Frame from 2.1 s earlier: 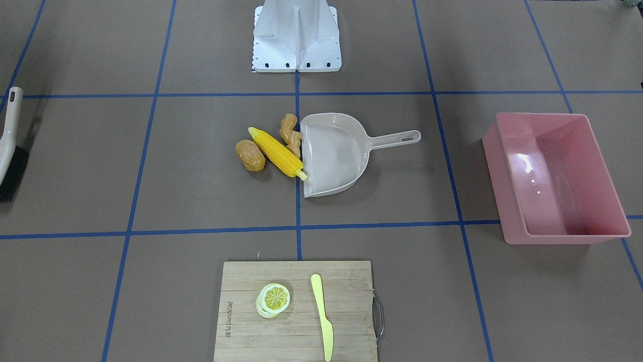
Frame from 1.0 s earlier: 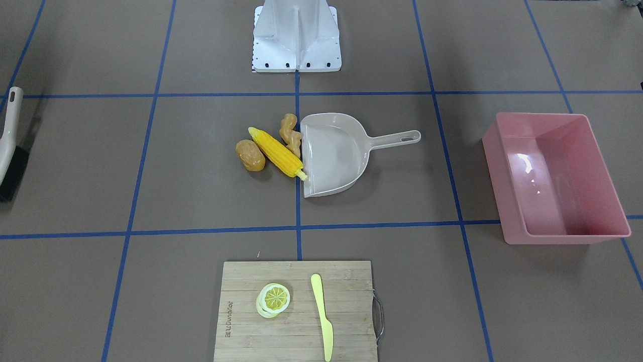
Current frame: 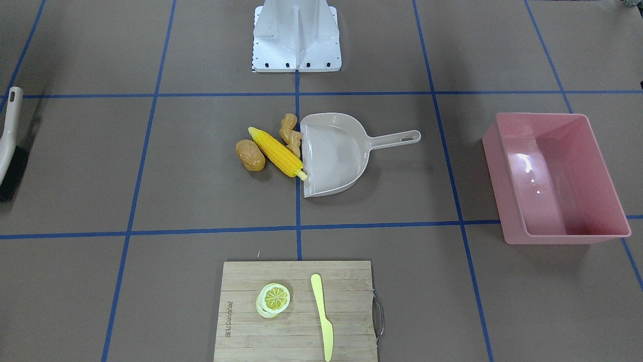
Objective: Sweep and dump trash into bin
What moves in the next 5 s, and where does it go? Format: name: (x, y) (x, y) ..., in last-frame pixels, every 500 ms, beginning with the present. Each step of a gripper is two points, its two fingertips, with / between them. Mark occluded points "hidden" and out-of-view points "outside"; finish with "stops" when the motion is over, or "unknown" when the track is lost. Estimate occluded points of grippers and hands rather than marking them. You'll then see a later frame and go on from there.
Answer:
white hand brush with black bristles: (10, 151) (10, 151) (10, 151) (10, 151) (10, 151) (10, 151) (9, 150) (9, 150) (48, 150) (120, 149) (191, 147)
robot's left gripper: outside/(642, 83) outside/(640, 81) outside/(612, 92) (568, 139)/(532, 117) (469, 159)/(442, 130) (434, 162)/(413, 131) (423, 160)/(411, 127) (416, 157)/(414, 125) (408, 157)/(404, 125) (396, 164)/(392, 133) (384, 157)/(381, 126)
robot's right gripper: outside outside outside (20, 120)/outside (30, 117)/outside (30, 115)/outside (30, 114)/(3, 112) (24, 113)/(14, 113) (53, 105)/(42, 105) (132, 100)/(121, 100) (201, 99)/(191, 100)

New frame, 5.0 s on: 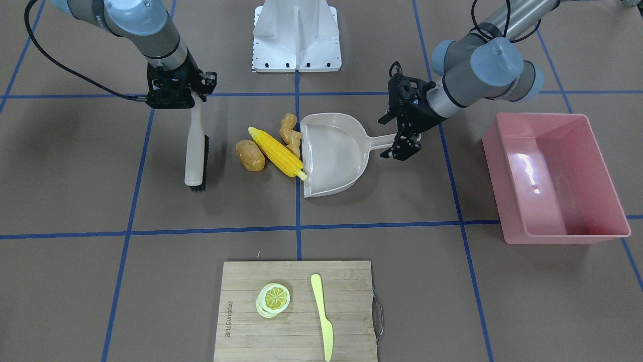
white hand brush with black bristles: (197, 147) (224, 142) (251, 138) (273, 135) (296, 132) (312, 129) (322, 126) (299, 132) (269, 139) (221, 149) (141, 164)
yellow corn cob: (277, 153) (283, 151) (290, 149) (303, 143) (316, 137) (323, 135) stops
brown potato: (250, 155) (260, 155) (270, 155) (295, 158) (320, 161) (335, 164) (342, 165) stops
tan ginger root: (291, 134) (295, 132) (299, 131) (305, 126) (311, 121) (314, 119) stops
robot's left gripper: (382, 157)/(380, 126) (380, 162)/(378, 132) (378, 162)/(376, 131) (374, 161)/(371, 131) (372, 161)/(369, 132) (371, 162)/(368, 132) (372, 162)/(368, 133) (372, 163)/(369, 133) stops
robot's right gripper: (204, 99)/(193, 99) (231, 97)/(221, 98) (255, 95)/(246, 96) (278, 93)/(269, 94) (297, 87)/(288, 88) (312, 84)/(302, 85) (321, 80)/(311, 81) (329, 75)/(319, 76) (310, 76)/(299, 76) (234, 98)/(223, 98) (144, 113)/(132, 113)

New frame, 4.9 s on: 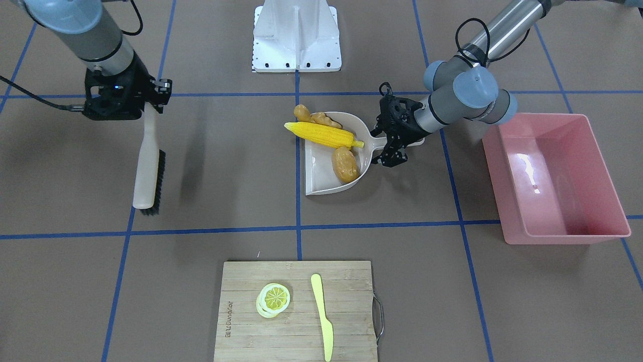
white hand brush with black bristles: (149, 164) (109, 166) (69, 168) (39, 166) (20, 161) (1, 156) hidden hidden hidden hidden hidden
white dustpan: (344, 152) (344, 151) (344, 149) (345, 151) (348, 154) (351, 158) (381, 159) (413, 161) (454, 161) (508, 160) (560, 163)
yellow corn cob: (323, 135) (323, 133) (322, 132) (322, 132) (323, 136) (324, 140) (352, 141) (381, 142) (420, 143) (471, 145) (521, 148)
brown potato: (345, 165) (345, 165) (345, 164) (346, 165) (350, 168) (354, 171) (388, 172) (423, 173) (466, 173) (519, 171) (571, 170)
tan ginger root: (316, 119) (316, 117) (316, 115) (316, 115) (316, 118) (316, 122) (342, 123) (368, 124) (404, 125) (453, 127) (501, 132)
robot's left gripper: (372, 163)/(368, 137) (370, 160)/(368, 143) (369, 158)/(368, 146) (369, 158)/(368, 147) (370, 160)/(368, 149) (378, 166)/(375, 155) (420, 159)/(415, 148) (446, 159)/(439, 148) (475, 162)/(467, 150) (536, 158)/(527, 147) (592, 152)/(582, 143)
robot's right gripper: (162, 110)/(150, 110) (83, 115)/(70, 115) (63, 113)/(50, 114) (56, 113)/(43, 114) (34, 107)/(21, 107) (3, 92)/outside outside outside outside stops

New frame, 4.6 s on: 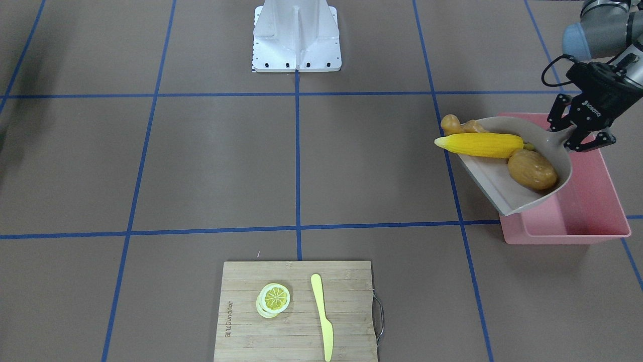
white dustpan: (521, 160) (572, 163) (605, 165) (625, 166) (627, 165) (628, 164) (628, 163) (625, 163) (623, 163) (562, 168) (491, 175)
yellow corn cob: (483, 145) (533, 149) (567, 151) (592, 152) (581, 154) (566, 157) (548, 159) (538, 162) stops
brown potato: (532, 170) (583, 171) (615, 169) (634, 165) (599, 178) (558, 192) (524, 207) (535, 218) (544, 225) stops
tan ginger root: (465, 128) (512, 133) (546, 137) (570, 139) hidden hidden hidden hidden (559, 170) stops
robot's left gripper: (551, 156)/(542, 145) (605, 154)/(594, 144) outside outside outside outside outside outside outside (635, 168)/(625, 159) (540, 181)/(533, 171)
robot's right gripper: outside outside (1, 113)/outside (2, 113)/outside (2, 113)/outside (7, 110)/outside outside outside outside outside outside

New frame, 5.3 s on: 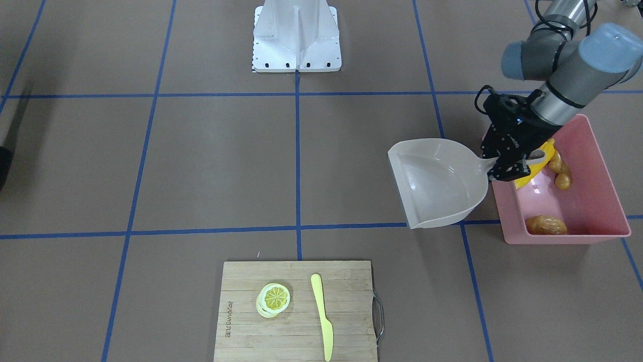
white dustpan: (446, 179) (387, 169) (365, 165) (350, 162) (347, 155) (345, 148) (344, 147) stops
robot's left gripper: (482, 183)/(477, 172) (416, 174)/(413, 163) (386, 168)/(384, 157) (382, 168)/(379, 157) (378, 160)/(376, 150) (376, 151)/(374, 141) (375, 150)/(373, 140) (374, 150)/(372, 140) (369, 150)/(367, 140) stops

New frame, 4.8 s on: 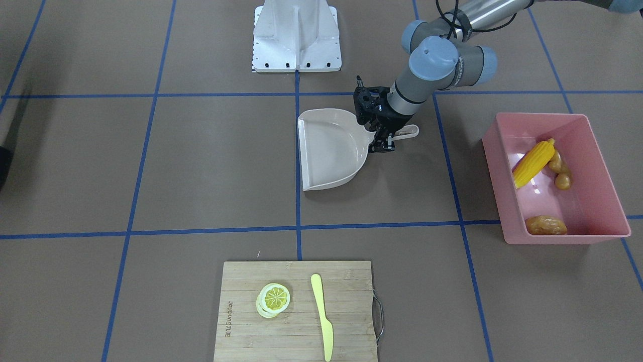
robot's left gripper: (369, 152)/(367, 141) (373, 157)/(368, 130) (372, 149)/(366, 120) (382, 147)/(374, 118) (405, 169)/(387, 143) (416, 181)/(395, 157) (449, 197)/(420, 174) (505, 201)/(468, 178) (591, 180)/(545, 165) outside outside

